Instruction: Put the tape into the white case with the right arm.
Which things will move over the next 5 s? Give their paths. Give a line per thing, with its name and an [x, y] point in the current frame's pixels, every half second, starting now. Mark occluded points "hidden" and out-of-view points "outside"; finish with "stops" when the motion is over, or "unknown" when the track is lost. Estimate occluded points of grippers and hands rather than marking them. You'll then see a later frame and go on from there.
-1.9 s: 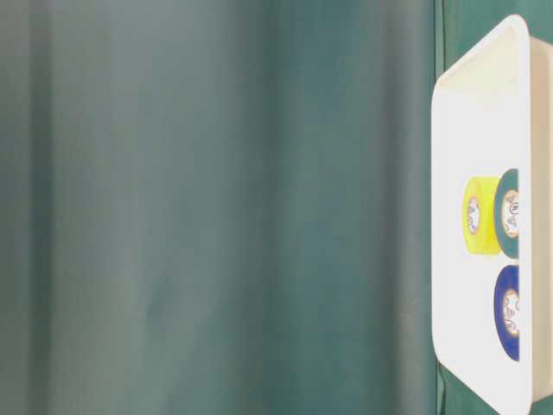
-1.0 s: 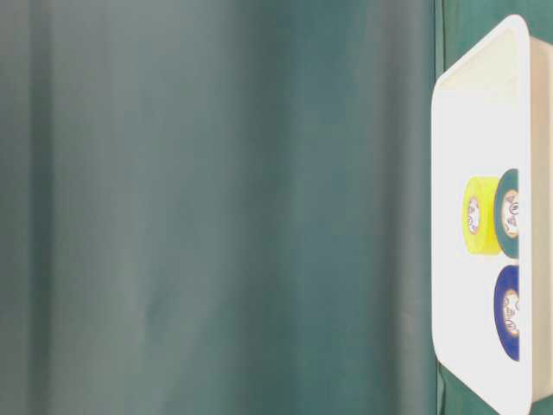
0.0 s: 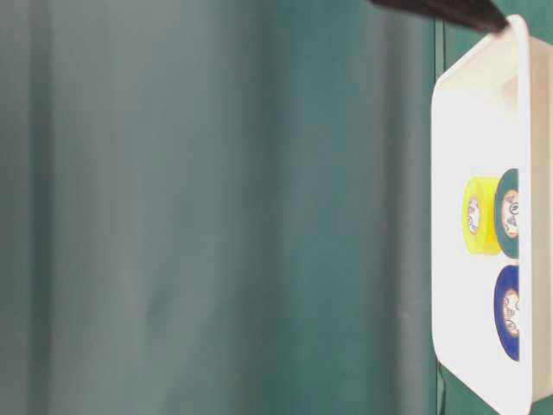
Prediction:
red tape roll: hidden hidden hidden hidden hidden hidden [550, 100] [533, 90] [500, 110] [472, 114] [479, 117]
robot's right gripper: outside outside outside outside outside outside outside [541, 50] [499, 79] [455, 96] [458, 102]

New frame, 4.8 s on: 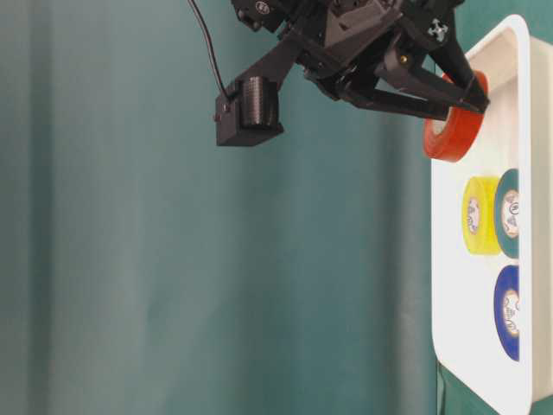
red tape roll: [455, 116] [515, 119] stops
robot's right gripper: [451, 102] [459, 101] [468, 61] outside outside outside outside outside [534, 74] outside outside

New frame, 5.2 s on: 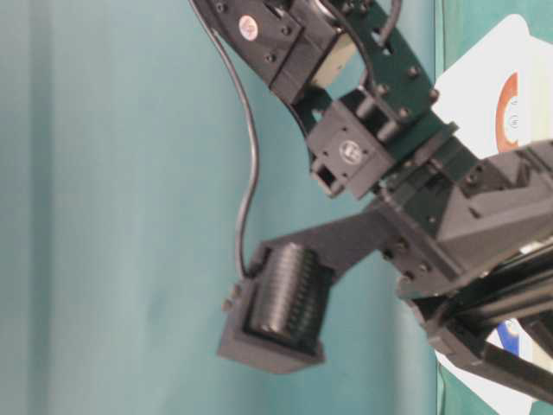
black tape roll: hidden hidden hidden hidden hidden hidden hidden hidden [443, 314] [418, 262] [432, 179]
robot's right gripper: outside outside outside outside outside outside outside [470, 352] [397, 295] [389, 270] [391, 169]

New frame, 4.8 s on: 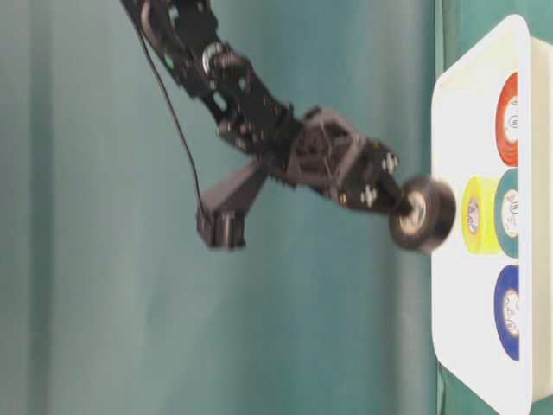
black tape roll: [423, 214] [445, 127] [443, 122] [486, 129] stops
robot's right gripper: [388, 206] [408, 120] [408, 114] [416, 108] [411, 46] outside outside outside outside outside [540, 181]

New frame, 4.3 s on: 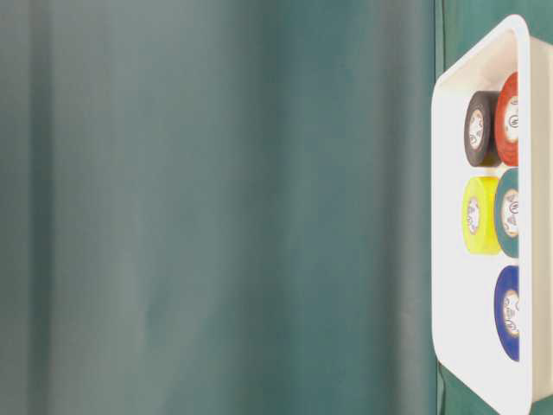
white tape roll: hidden hidden hidden hidden hidden hidden hidden hidden [534, 373] [481, 342] [429, 312]
robot's right gripper: outside [520, 91] outside outside outside outside outside outside [534, 390] [486, 367] [416, 313]

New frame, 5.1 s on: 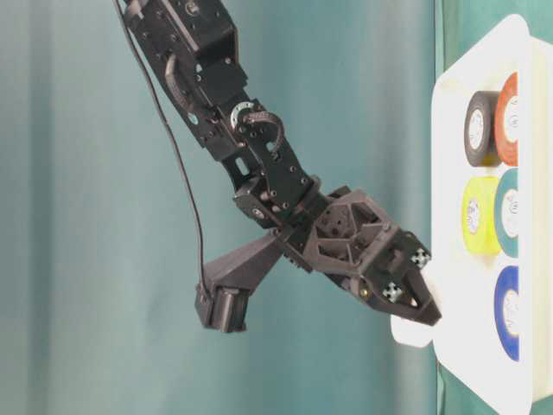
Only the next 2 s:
white tape roll: [418, 306] [416, 304] [446, 308] [478, 297] [482, 291]
robot's right gripper: [412, 305] [406, 303] [407, 302] [417, 295] [403, 212]

